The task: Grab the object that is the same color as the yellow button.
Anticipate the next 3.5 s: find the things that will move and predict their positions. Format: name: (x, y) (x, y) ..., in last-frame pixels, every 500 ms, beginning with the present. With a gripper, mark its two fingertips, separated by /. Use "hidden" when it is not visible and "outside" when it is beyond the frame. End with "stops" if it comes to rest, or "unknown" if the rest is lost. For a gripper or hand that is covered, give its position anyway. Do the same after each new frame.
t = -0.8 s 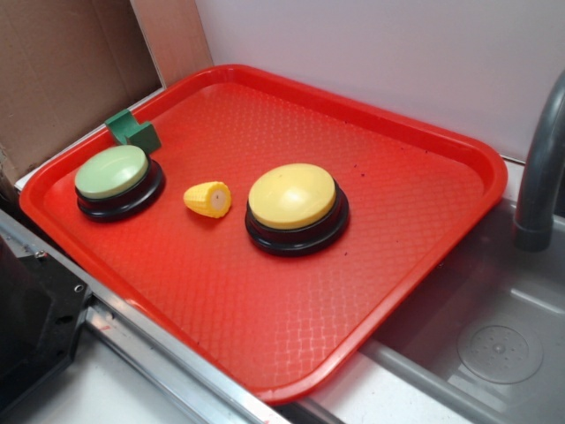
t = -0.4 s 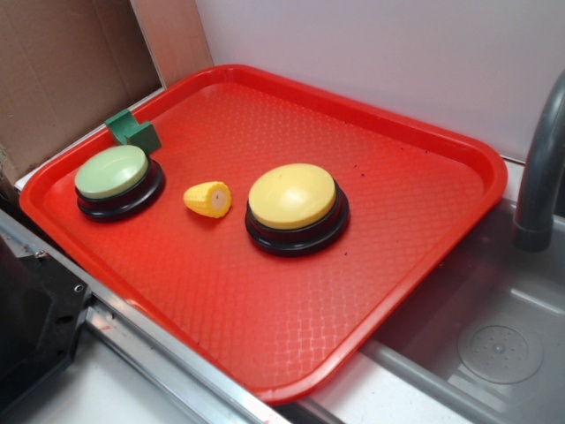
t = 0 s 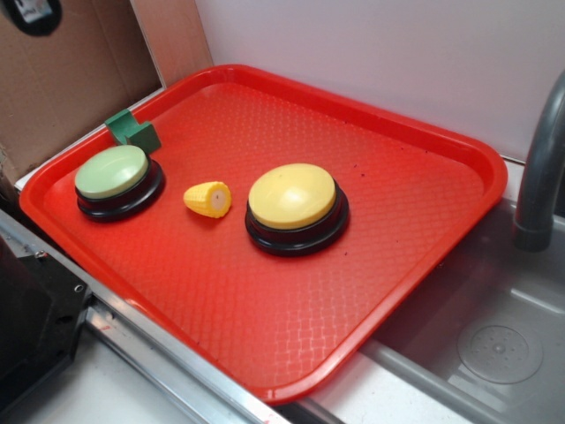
yellow toy corn piece: (207, 200) (207, 200) (207, 200) (207, 200) (208, 198) (193, 199) (166, 120) (134, 24)
robot's right gripper: (31, 1)/(59, 21) (146, 77)/(151, 116) (209, 129)/(205, 176) (223, 177)/(216, 222) (238, 189)/(230, 228) (230, 192)/(224, 226) (190, 118)/(205, 144) (134, 8)/(174, 13)

